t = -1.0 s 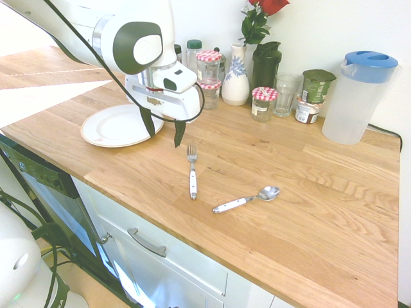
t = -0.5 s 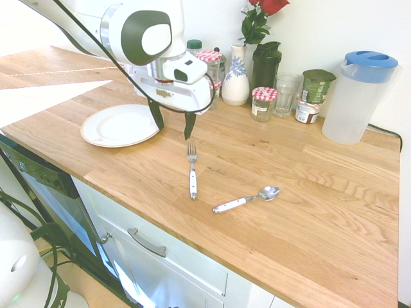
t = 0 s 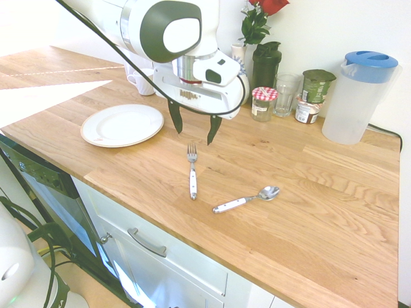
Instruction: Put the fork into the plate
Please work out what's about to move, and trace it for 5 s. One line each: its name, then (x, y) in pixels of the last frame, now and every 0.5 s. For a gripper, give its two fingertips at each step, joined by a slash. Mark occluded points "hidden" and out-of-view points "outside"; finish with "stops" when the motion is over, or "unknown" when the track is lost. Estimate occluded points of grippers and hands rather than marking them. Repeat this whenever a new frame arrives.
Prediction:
white-handled fork: (193, 171) (193, 171) (193, 171) (193, 171) (193, 171) (195, 171) (197, 171) (198, 170) (198, 160) (181, 142) (148, 122)
robot gripper: (179, 134)/(208, 145) (171, 155)/(204, 164) (169, 170)/(204, 177) (174, 176)/(210, 183) (179, 181)/(210, 186) (184, 184)/(205, 187) (189, 186)/(200, 188) (192, 186)/(199, 187) (191, 175)/(197, 177) (174, 156)/(180, 157) (141, 134)/(147, 135)

